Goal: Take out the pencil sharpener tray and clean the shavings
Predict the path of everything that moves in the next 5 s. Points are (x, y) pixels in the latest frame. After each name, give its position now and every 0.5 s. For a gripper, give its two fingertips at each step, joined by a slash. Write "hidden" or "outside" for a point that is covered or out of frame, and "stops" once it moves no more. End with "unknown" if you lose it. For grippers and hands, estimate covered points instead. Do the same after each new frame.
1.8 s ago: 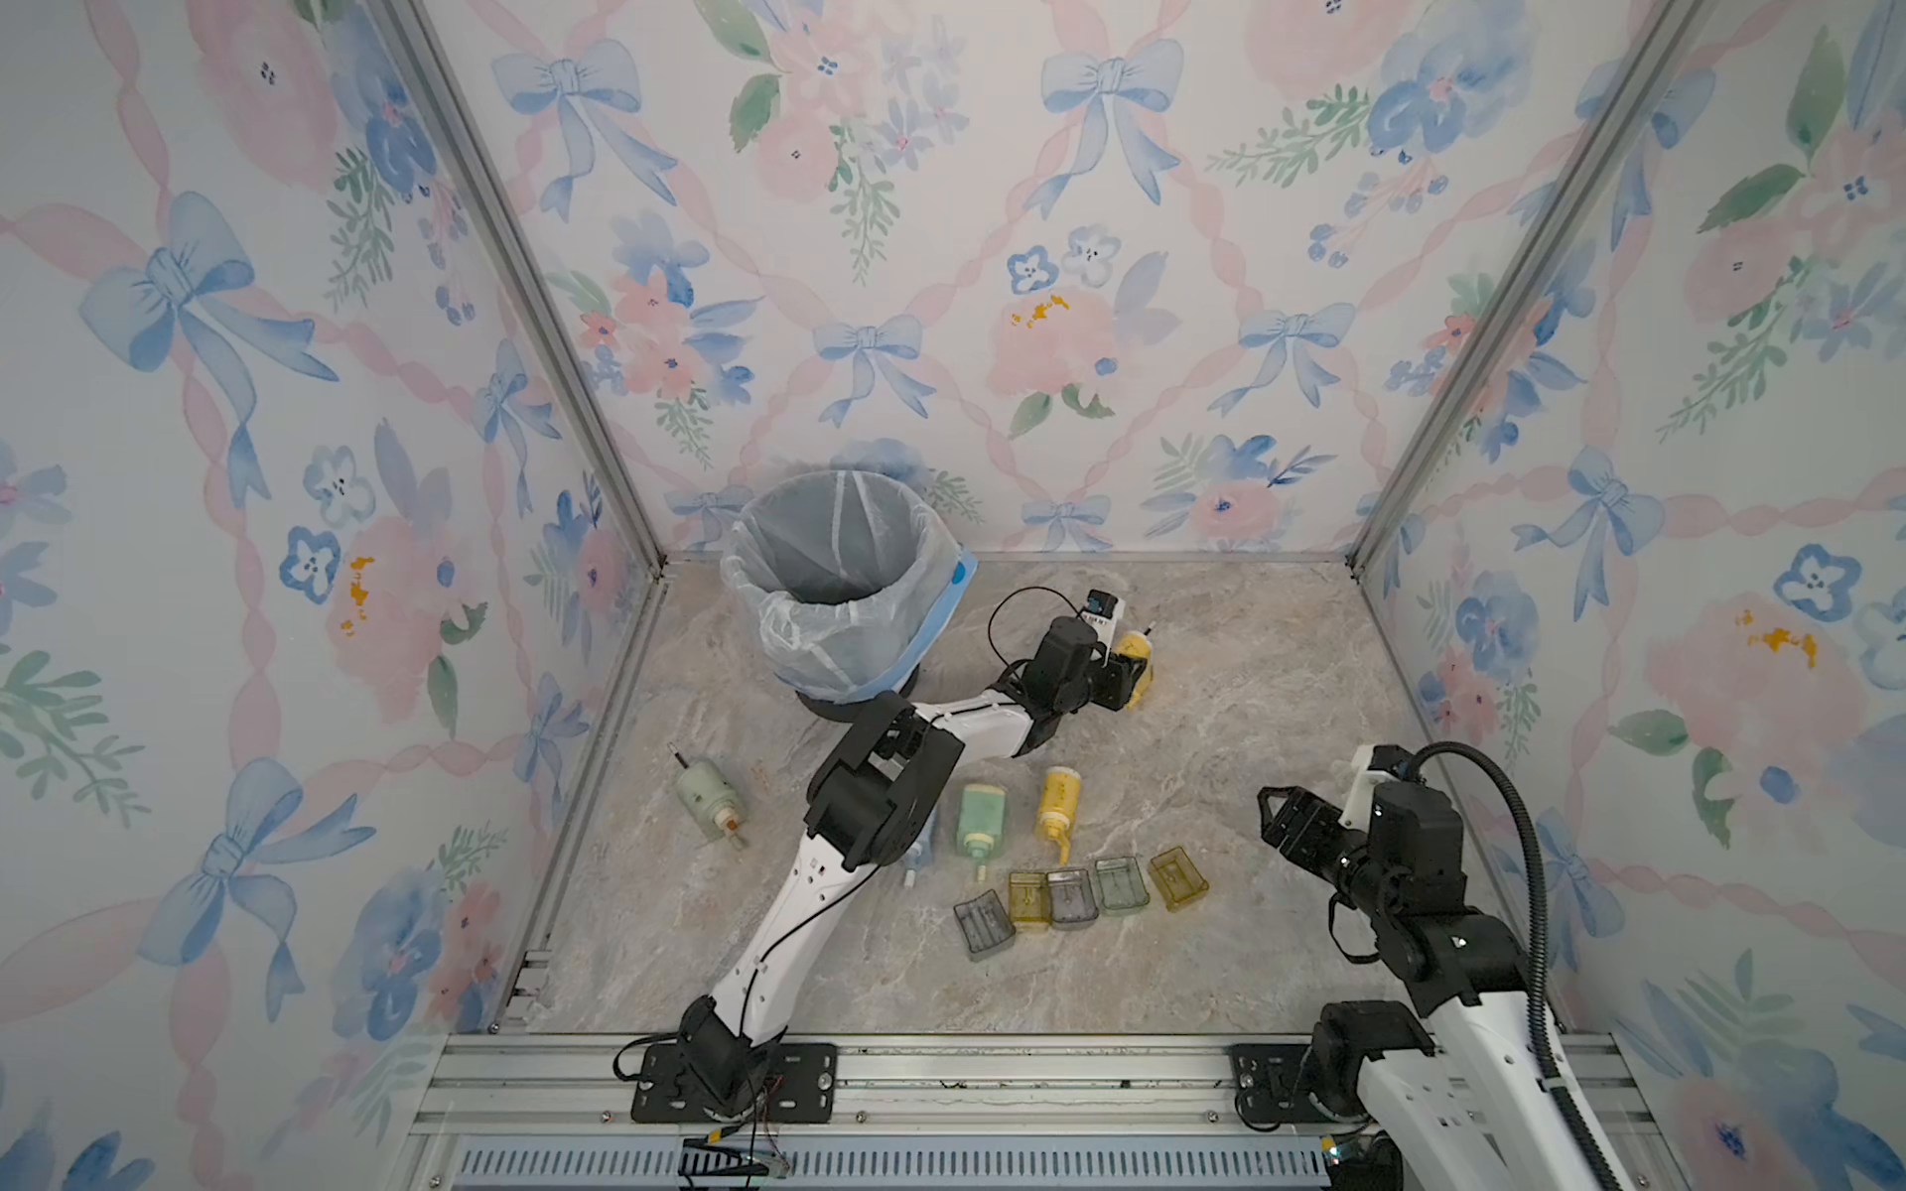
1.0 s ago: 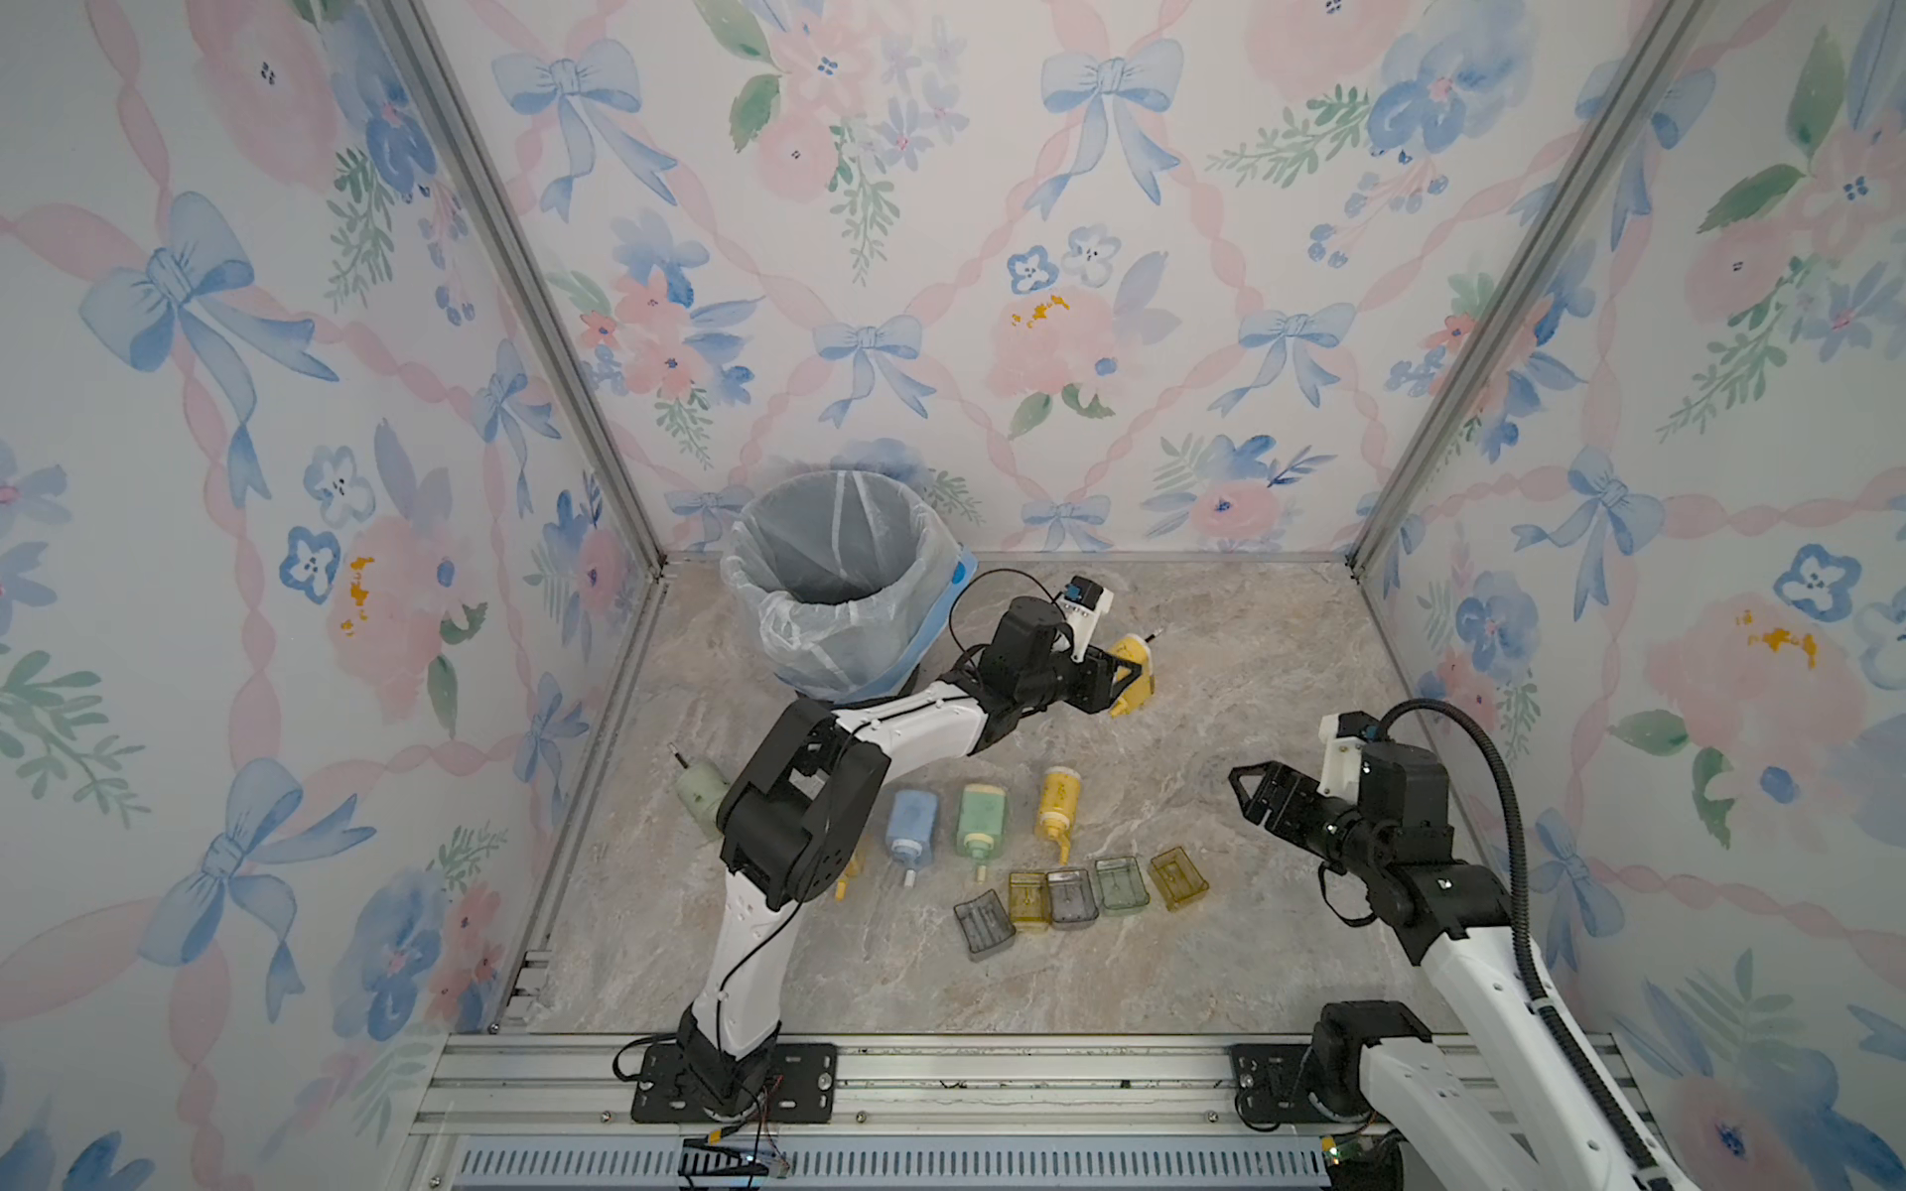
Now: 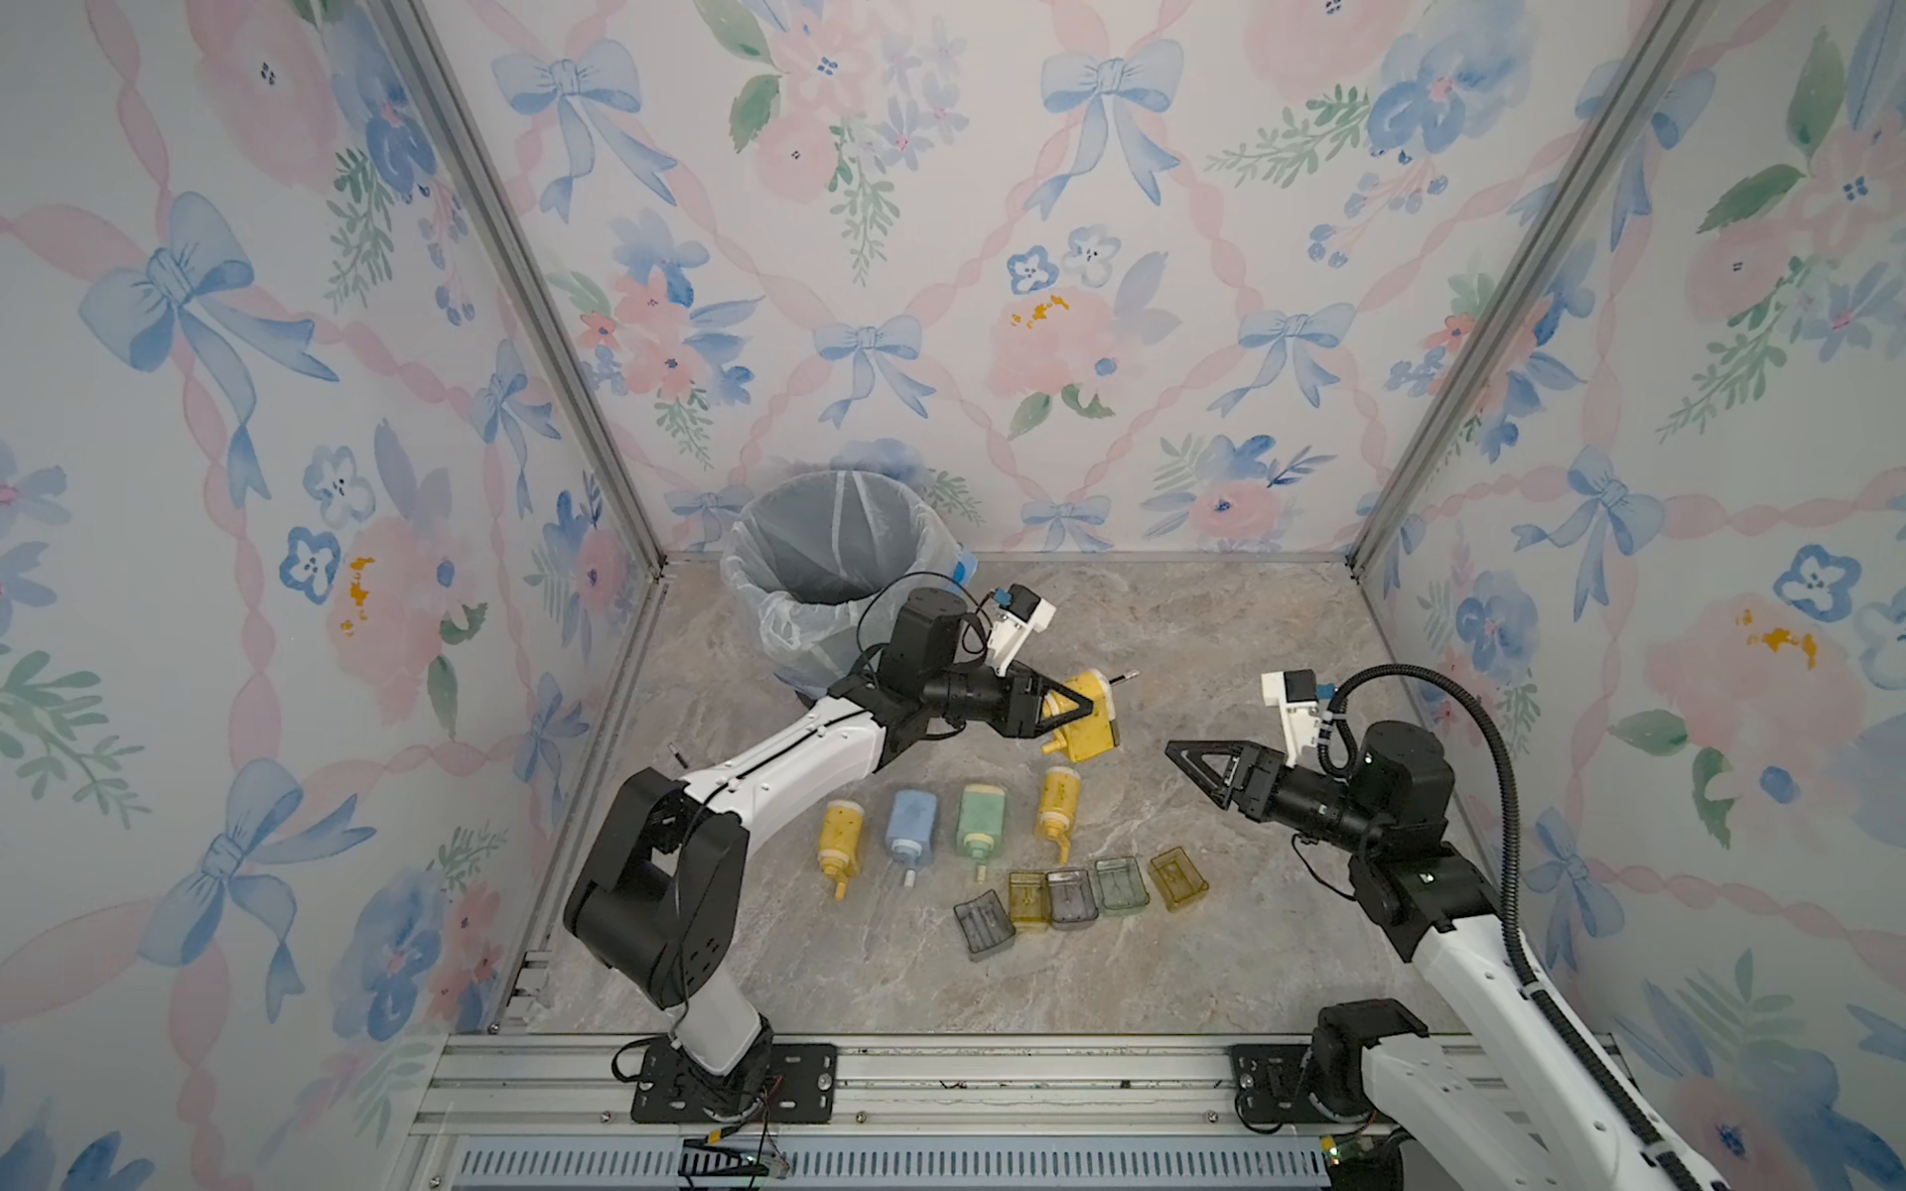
yellow pencil sharpener: (1081, 715) (1033, 732) (1019, 771) (1024, 786) (1025, 786) (1027, 784) (1028, 785) (1028, 786) (1025, 784) (1012, 772) (970, 728)
translucent yellow shavings tray: hidden hidden hidden hidden hidden (1066, 789) (1066, 791) (1066, 792) (1069, 790) (1084, 778) (1083, 750)
robot's left gripper: (1071, 698)/(1089, 708) (1030, 715)/(1040, 727) (1023, 743)/(1024, 766) (1029, 759)/(1026, 785) (1030, 760)/(1028, 785) (1033, 760)/(1030, 786) (1034, 760)/(1032, 785) (1034, 763)/(1031, 788) (1033, 763)/(1030, 788) (1024, 755)/(1024, 781) (974, 699)/(980, 731)
robot's right gripper: (1169, 747)/(1187, 752) (1104, 773)/(1116, 758) (1085, 795)/(1093, 769) (1063, 825)/(1068, 790) (1062, 817)/(1065, 791) (1070, 813)/(1074, 786) (1089, 805)/(1092, 778) (1073, 817)/(1078, 781) (1068, 817)/(1070, 789) (1101, 794)/(1103, 767) (1115, 767)/(1119, 746)

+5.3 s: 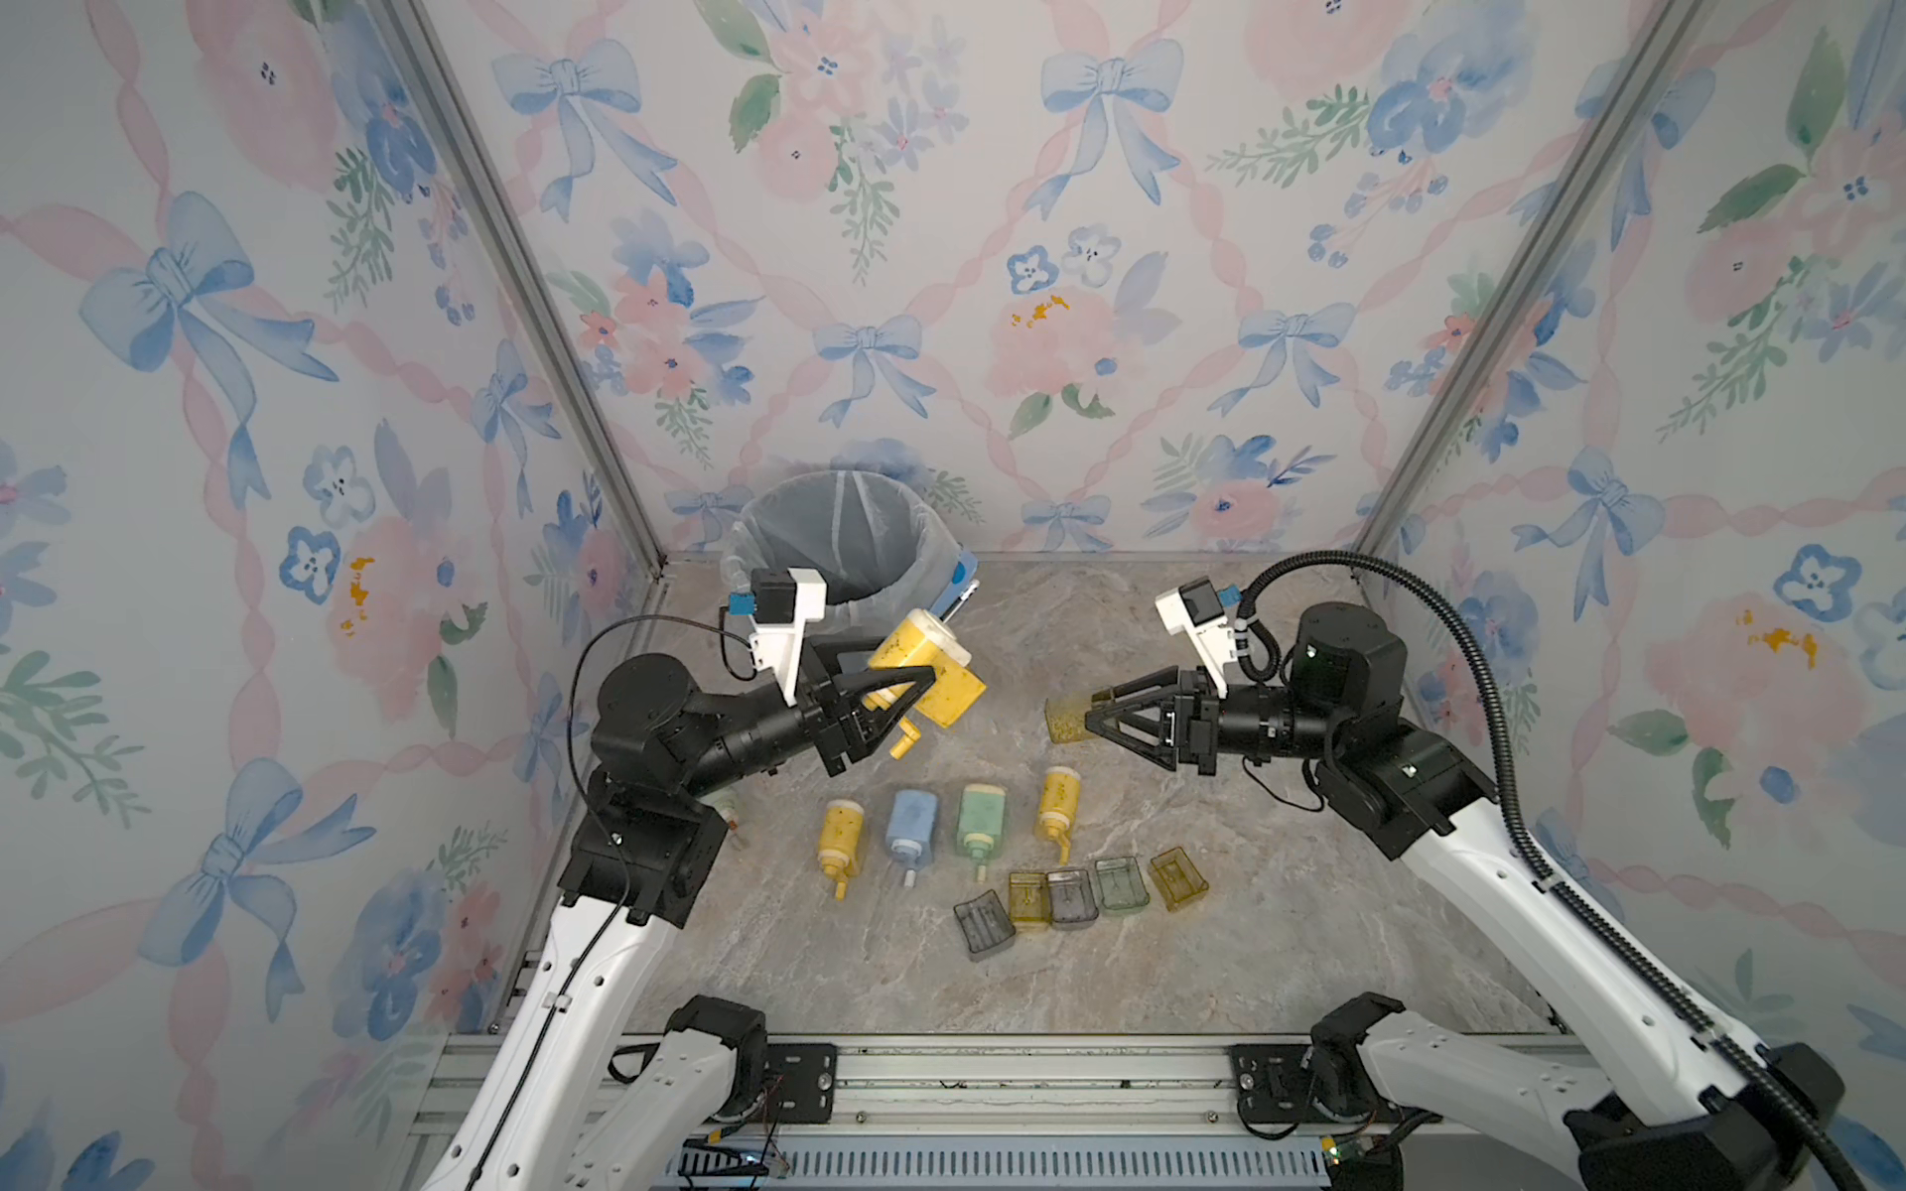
yellow pencil sharpener: (920, 673) (831, 655) (783, 676) (785, 708) (807, 731) (823, 736) (840, 740) (848, 736) (867, 730) (896, 727) (924, 727)
translucent yellow shavings tray: (1069, 718) (980, 631) (893, 562) (847, 524) (833, 506) (813, 487) (793, 468) (823, 487) (868, 521) (913, 553) (971, 582)
robot's left gripper: (909, 646)/(929, 672) (811, 640)/(841, 645) (756, 679)/(792, 671) (757, 694)/(792, 686) (788, 729)/(818, 721) (800, 734)/(827, 725) (817, 735)/(845, 727) (825, 732)/(854, 722) (838, 724)/(870, 716) (874, 717)/(909, 714) (901, 717)/(937, 718)
robot's right gripper: (1088, 720)/(1092, 704) (997, 631)/(1003, 620) (902, 555)/(914, 557) (844, 509)/(857, 530) (845, 470)/(848, 508) (845, 437)/(832, 478) (795, 442)/(773, 480) (837, 483)/(818, 519) (890, 484)/(879, 519) (935, 527)/(942, 547) (975, 583)/(990, 590)

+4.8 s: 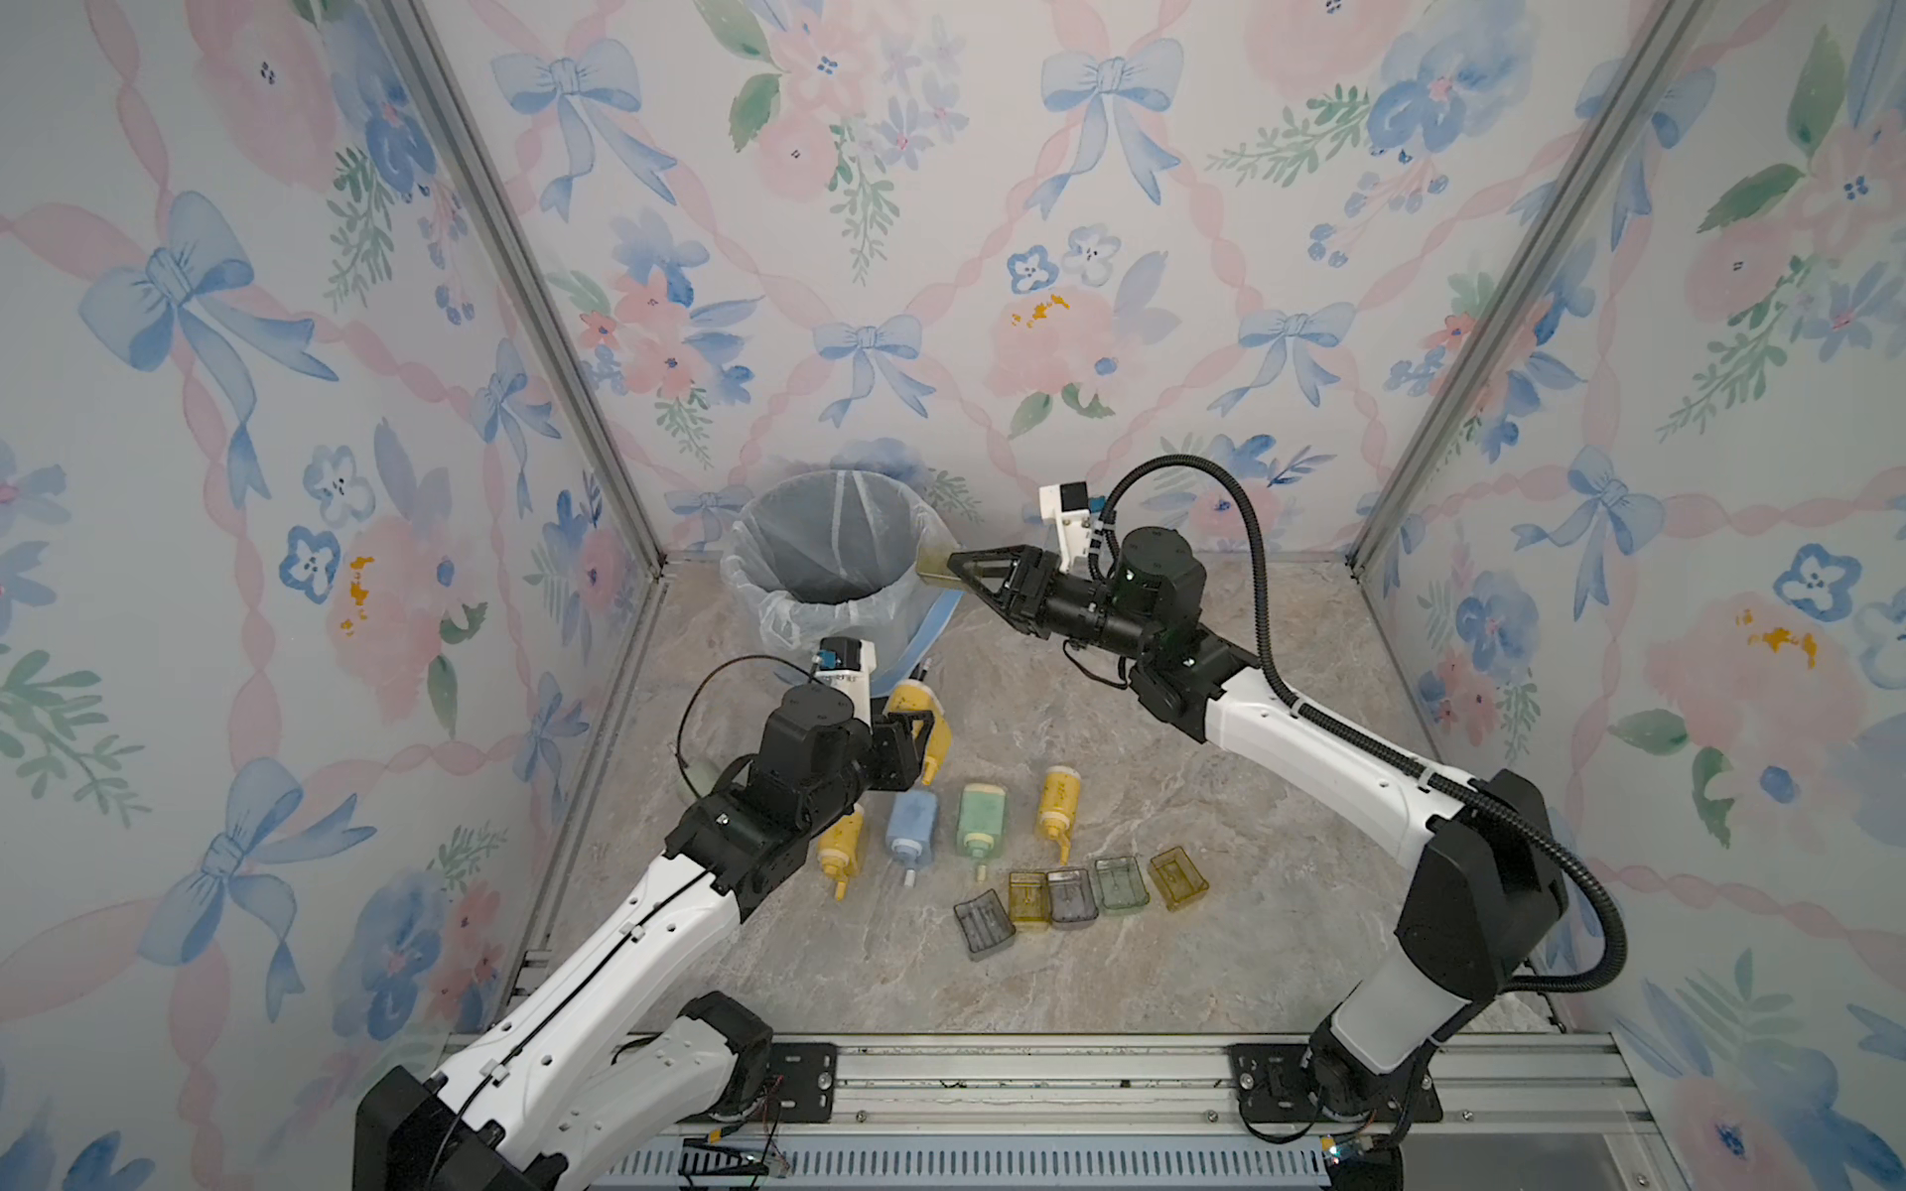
yellow pencil sharpener: (914, 727) (938, 727) (986, 745) (1033, 764) (1069, 783) (1110, 795) (1135, 798) stops
translucent yellow shavings tray: (938, 566) (1021, 607) (1104, 678) (1187, 748) (1226, 802) (1235, 821) (1233, 849) (1236, 863) stops
robot's left gripper: (892, 719)/(928, 718) (918, 716)/(954, 719) (963, 720)/(998, 730) (1014, 744)/(1048, 759) (1054, 762)/(1087, 780) (1096, 776)/(1129, 797) (1122, 780)/(1153, 800) stops
robot's right gripper: (953, 559)/(964, 573) (1033, 609)/(1054, 609) (1119, 674)/(1148, 673) (1186, 750)/(1220, 753) (1221, 812)/(1257, 819) (1234, 824)/(1269, 838) (1224, 845)/(1263, 858) (1226, 852)/(1270, 870) (1230, 836)/(1282, 861) (1242, 827)/(1294, 854) (1247, 827)/(1299, 855)

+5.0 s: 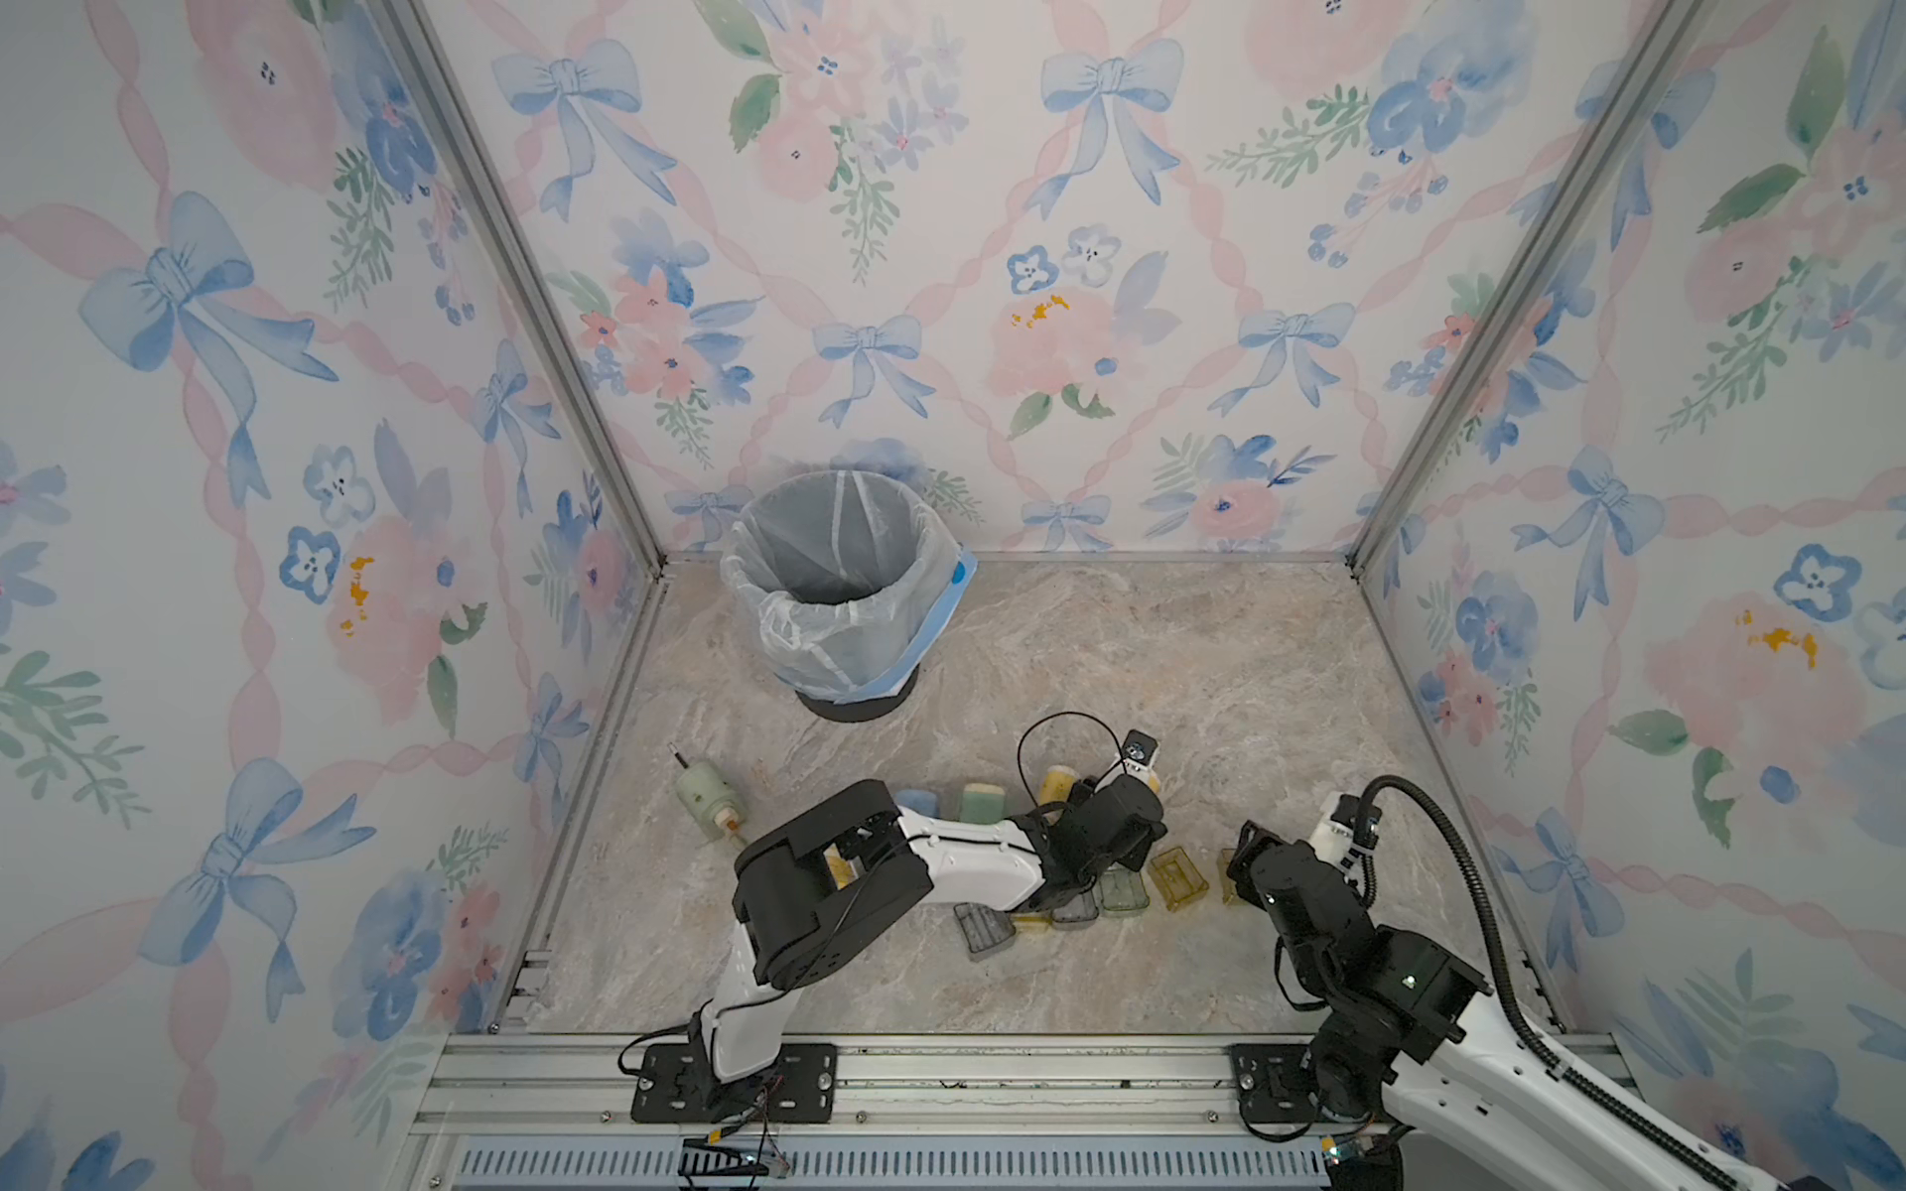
robot's left gripper: (1117, 787)/(1151, 805) (1118, 785)/(1152, 803) (1115, 782)/(1157, 805) (1116, 761)/(1163, 785) (1077, 679)/(1159, 712) (898, 649)/(985, 659) (702, 688)/(784, 662) (681, 737)/(758, 711) (720, 730)/(796, 719) (754, 720)/(827, 723) (752, 716)/(827, 719)
robot's right gripper: (1247, 827)/(1299, 855) (1250, 827)/(1304, 856) (1251, 828)/(1304, 857) (1248, 825)/(1306, 855) (1246, 794)/(1323, 829) (1262, 754)/(1345, 786) (1265, 718)/(1350, 740) (1288, 713)/(1372, 739) (1266, 709)/(1348, 728) (1246, 719)/(1324, 731) (1241, 710)/(1316, 720)

